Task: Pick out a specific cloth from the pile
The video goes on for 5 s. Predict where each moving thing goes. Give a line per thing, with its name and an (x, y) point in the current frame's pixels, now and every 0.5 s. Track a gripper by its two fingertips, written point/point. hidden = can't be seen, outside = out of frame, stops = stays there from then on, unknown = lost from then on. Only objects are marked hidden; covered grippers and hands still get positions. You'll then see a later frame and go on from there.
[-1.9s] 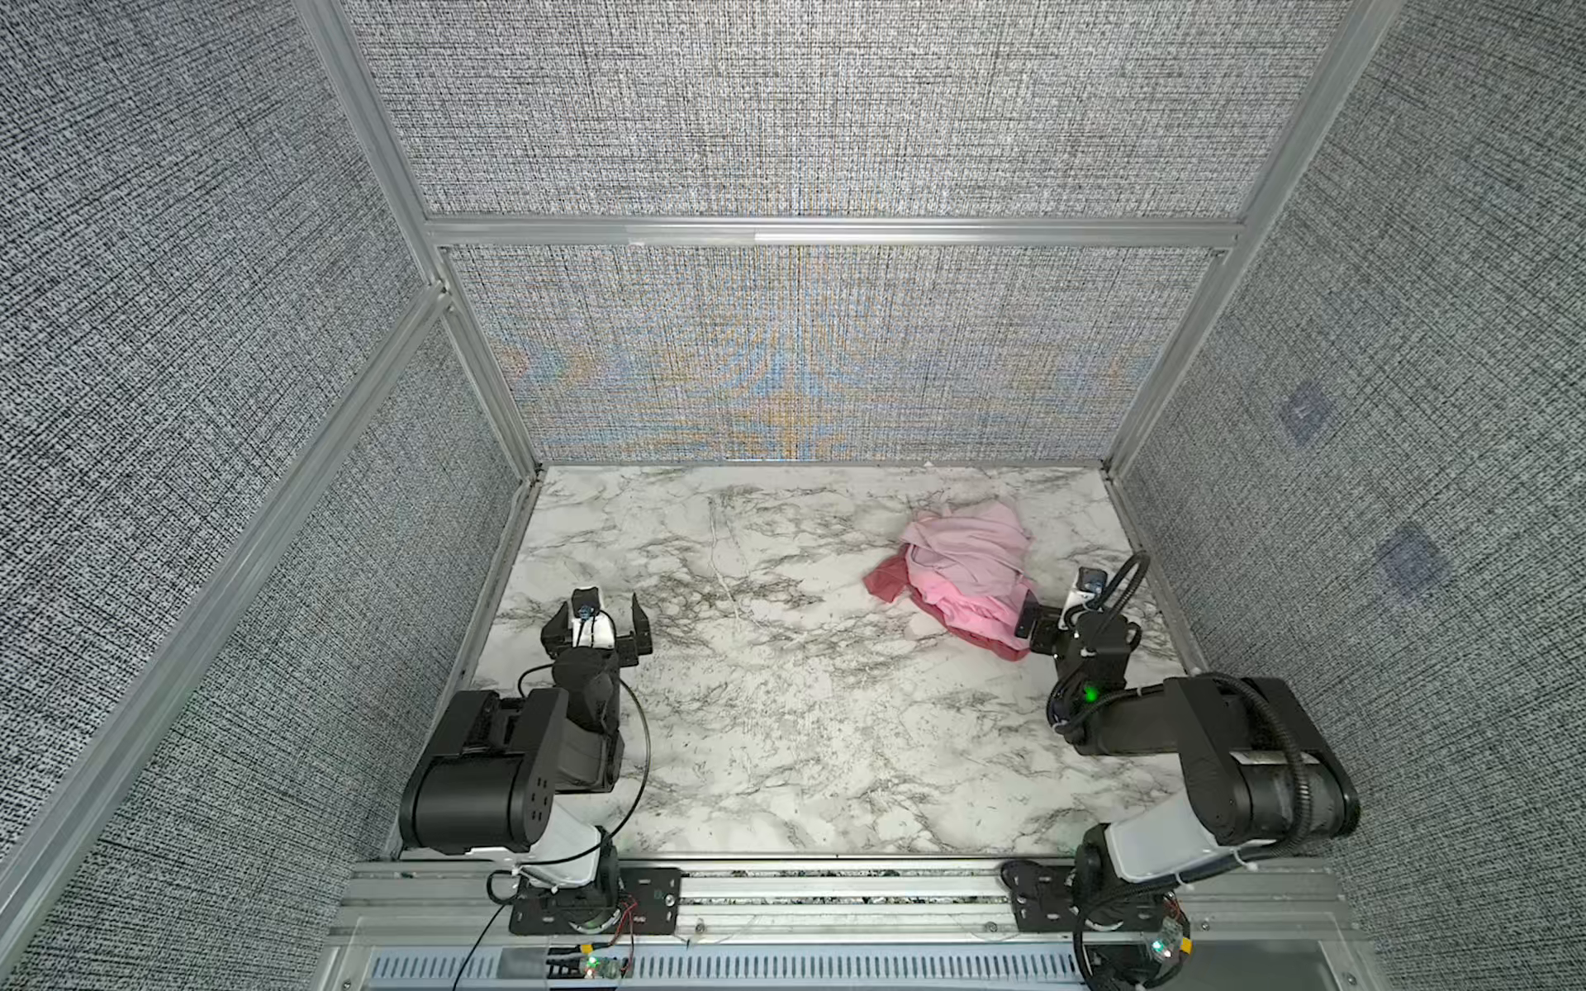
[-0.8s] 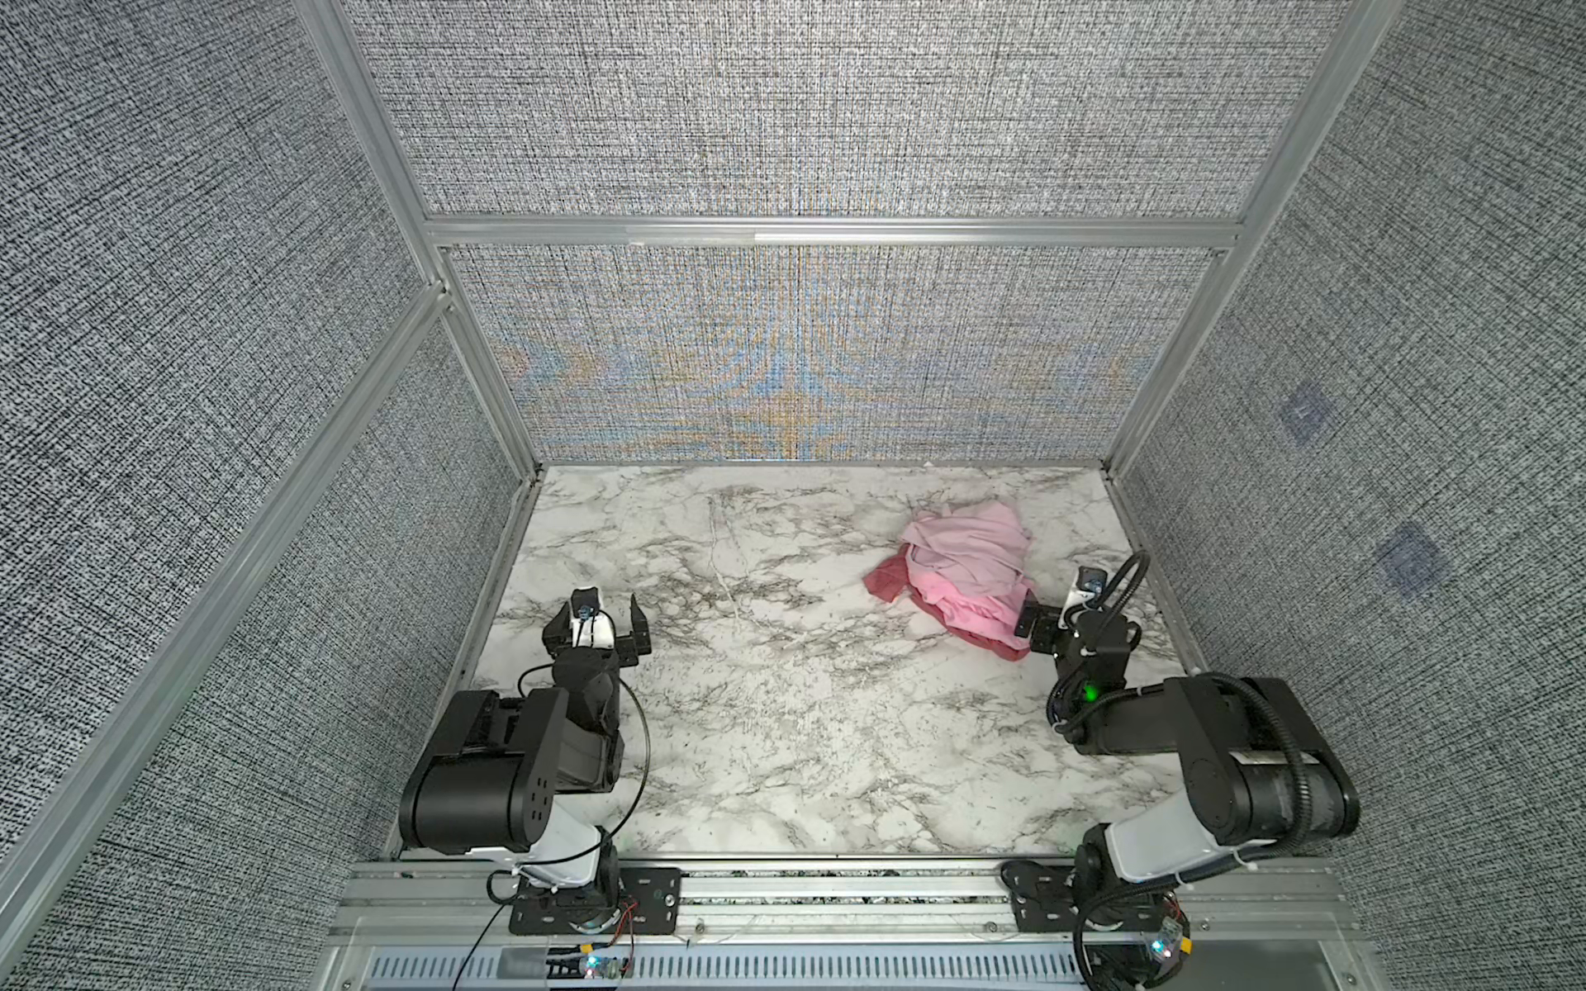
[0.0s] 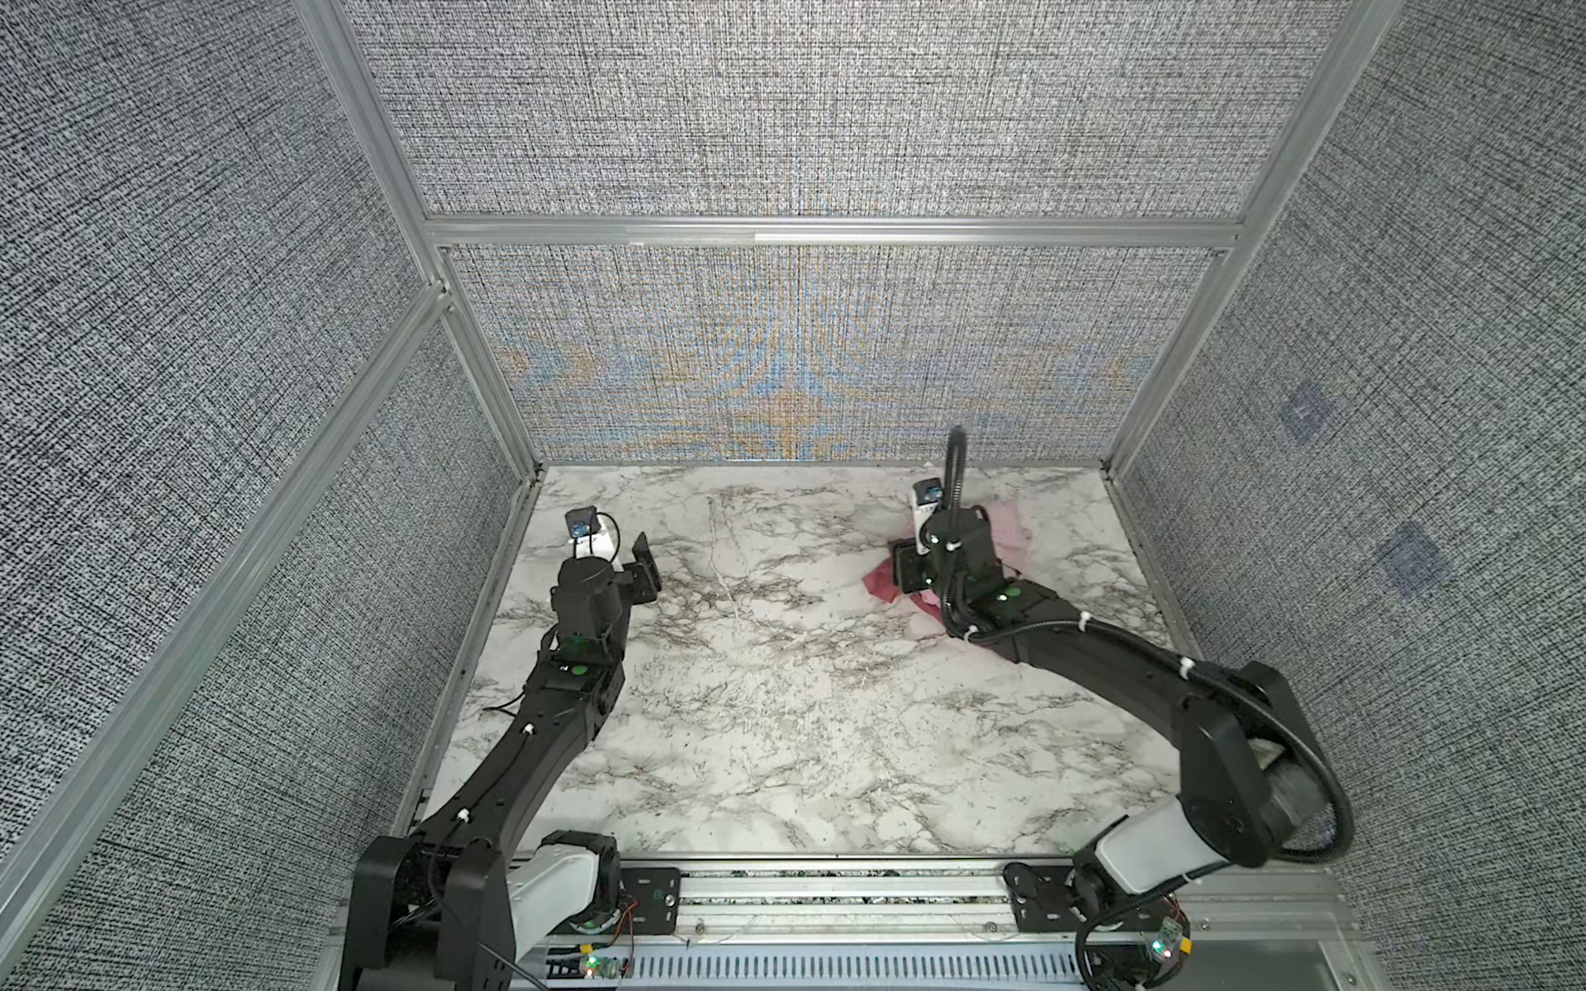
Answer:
dark red cloth: (947, 600) (947, 600) (947, 600) (947, 600) (951, 602) (931, 588) (928, 568) (918, 538) (869, 506) (804, 507) (759, 559)
bright pink cloth: (969, 585) (969, 585) (969, 585) (969, 585) (973, 589) (967, 583) (983, 565) (981, 559) (953, 570) (930, 577) (929, 577)
pale mauve cloth: (974, 548) (974, 548) (974, 548) (974, 548) (980, 543) (1002, 550) (1030, 562) stops
robot's left gripper: (597, 545)/(643, 536) (624, 567)/(667, 560) (629, 574)/(672, 567) (632, 574)/(674, 569) (632, 576)/(674, 570) (628, 570)/(671, 563) (626, 565)/(668, 558) (622, 560)/(665, 552) (613, 548)/(657, 540) (584, 539)/(632, 527) (559, 563)/(608, 547)
robot's right gripper: (894, 541)/(931, 533) (856, 567)/(882, 562) (860, 577)/(889, 572) (868, 571)/(880, 569) (882, 549)/(883, 549) (933, 483)/(934, 483) (937, 435)/(938, 435) (927, 374)/(928, 374) (898, 289)/(899, 289) (835, 305)/(836, 305) (706, 406)/(706, 406)

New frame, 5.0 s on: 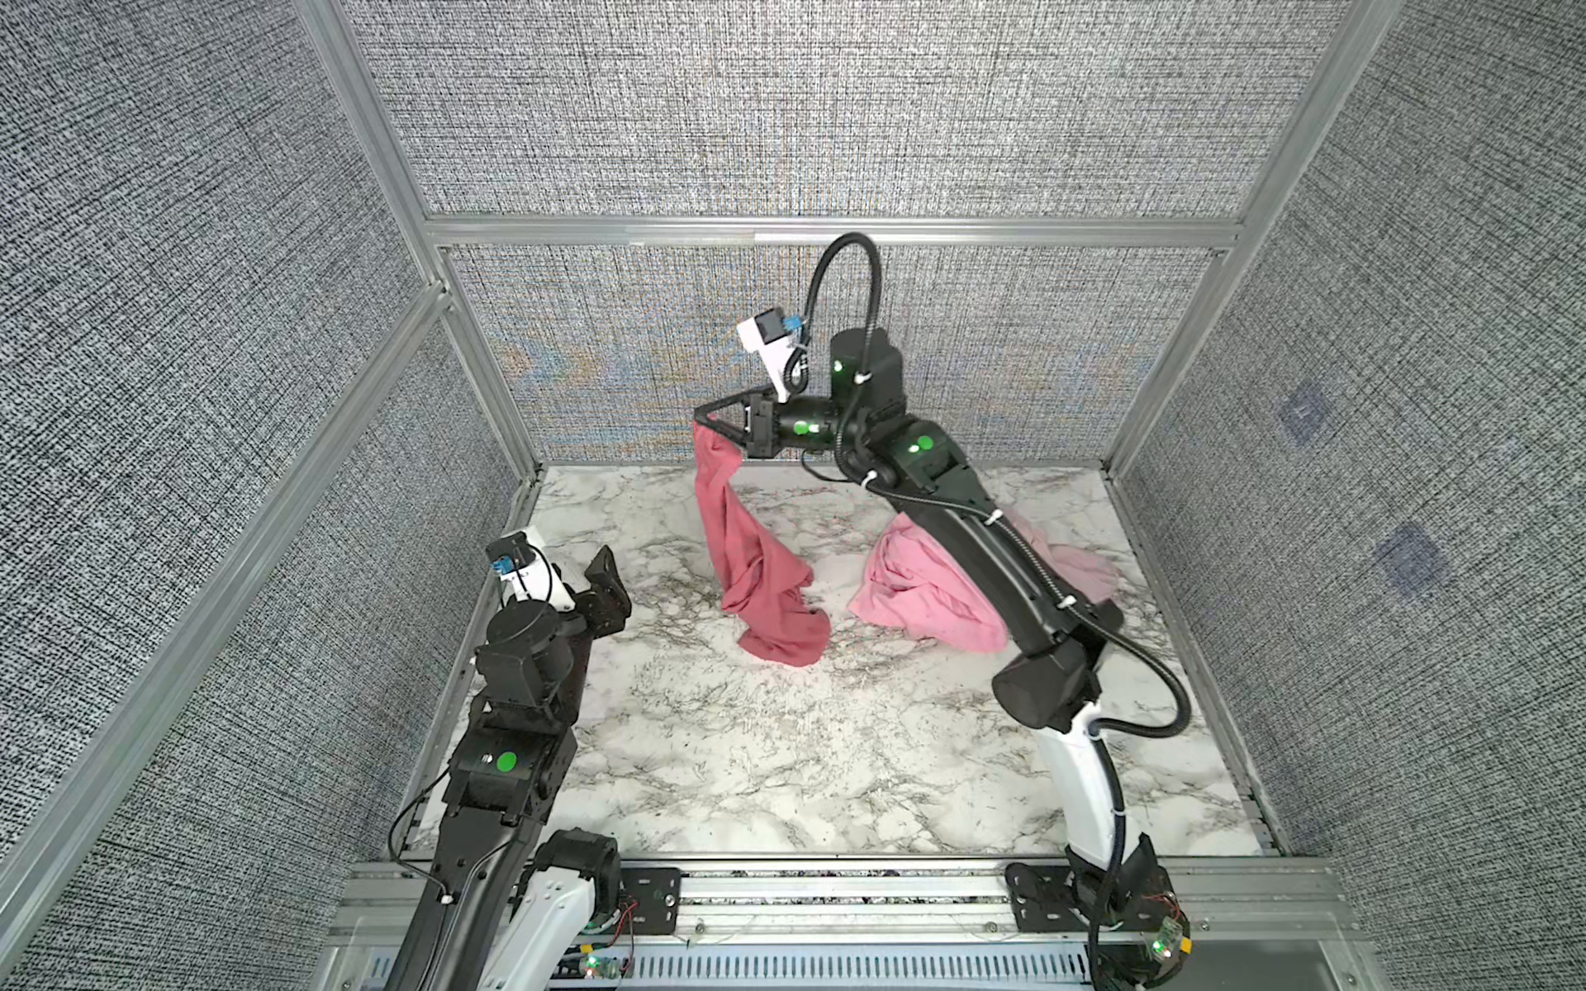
dark red cloth: (756, 562) (719, 612) (711, 614) (701, 616) (696, 616) (696, 614) (701, 617) (714, 629) (696, 647) (689, 657) (686, 657)
robot's left gripper: (558, 565)/(607, 549) (553, 584)/(603, 568) (636, 586)/(674, 579) (754, 609)/(790, 614) (791, 620)/(825, 629) (781, 625)/(816, 633) (792, 635)/(795, 635) (771, 555)/(773, 555) (637, 585)/(639, 585) (589, 654)/(591, 653) (578, 634)/(609, 610)
robot's right gripper: (698, 412)/(699, 412) (619, 512)/(635, 508) (726, 526)/(748, 523) (860, 562)/(886, 563) (885, 583)/(915, 584) (889, 582)/(920, 582) (896, 579)/(928, 580) (898, 575)/(929, 576) (887, 566)/(917, 568) (873, 555)/(902, 556) (873, 548)/(902, 548)

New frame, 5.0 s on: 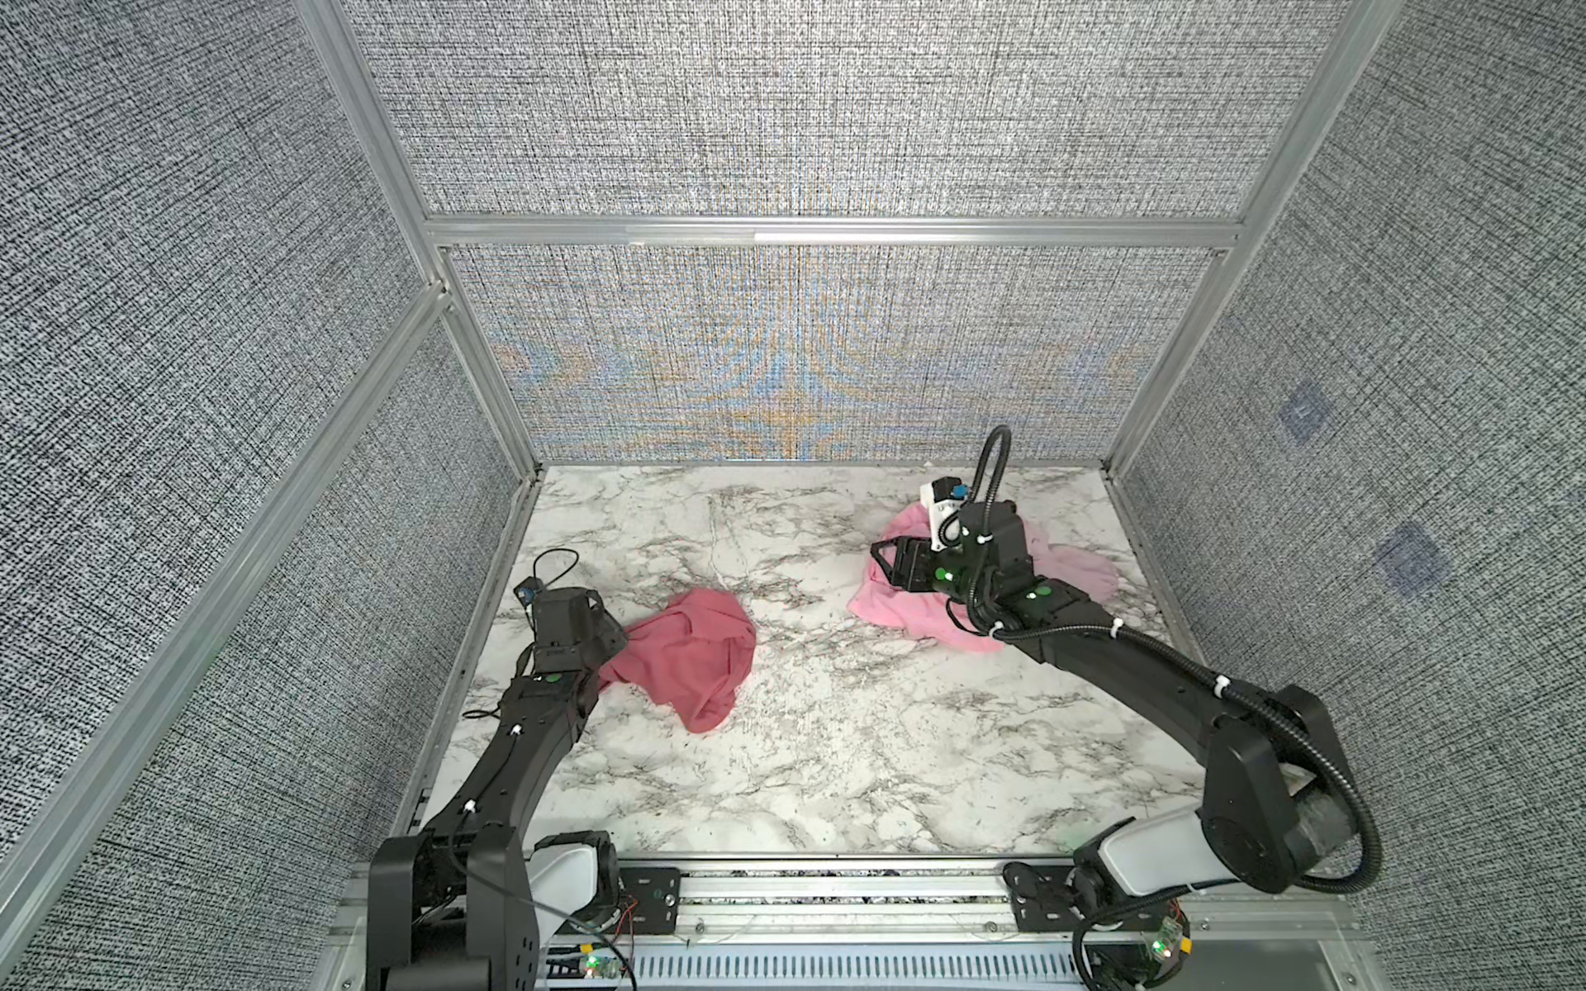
dark red cloth: (686, 657) (686, 657) (686, 657) (686, 657) (690, 657) (720, 638) stops
robot's left gripper: (577, 640)/(608, 616) (670, 590)/(709, 584) (739, 609)/(774, 614) (738, 623)/(771, 629) (741, 642)/(745, 643) (757, 569)/(761, 569) (674, 584)/(677, 584) (651, 658)/(654, 657) (660, 672)/(663, 670) (643, 624)/(669, 614) (703, 627)/(721, 626)
robot's right gripper: (873, 548)/(902, 549) (873, 560)/(903, 561) (889, 561)/(921, 561) stops

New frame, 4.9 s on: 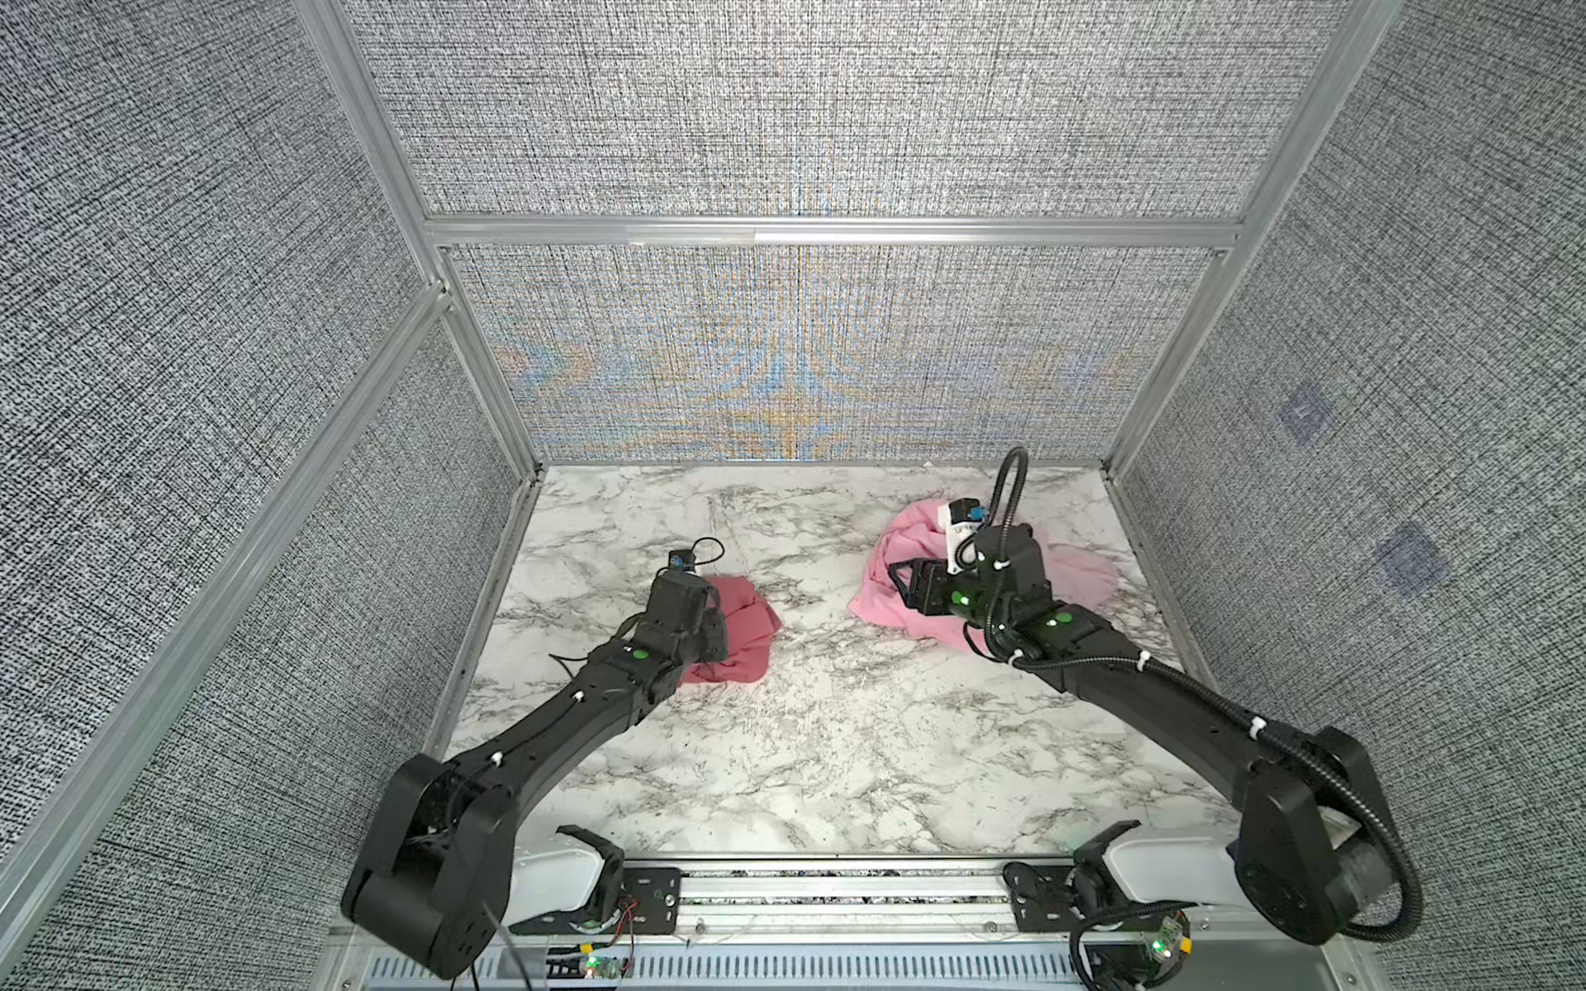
dark red cloth: (716, 634) (709, 625) (660, 597) (617, 581) (603, 578) stops
robot's left gripper: (697, 622)/(718, 621) (708, 642)/(722, 640) (651, 605)/(663, 598) (602, 587)/(613, 579) (597, 588)/(627, 575) (577, 603)/(620, 596) (578, 608)/(621, 603) (577, 608)/(620, 602) (580, 601)/(624, 596) (574, 599)/(638, 594) (575, 598)/(639, 594)
robot's right gripper: (891, 568)/(923, 569) (888, 568)/(920, 569) (882, 549)/(914, 549) (895, 558)/(927, 557) (968, 558)/(1009, 561) (1032, 586)/(1081, 597) (1039, 594)/(1090, 604) (1046, 605)/(1098, 616) (1045, 596)/(1097, 607) stops

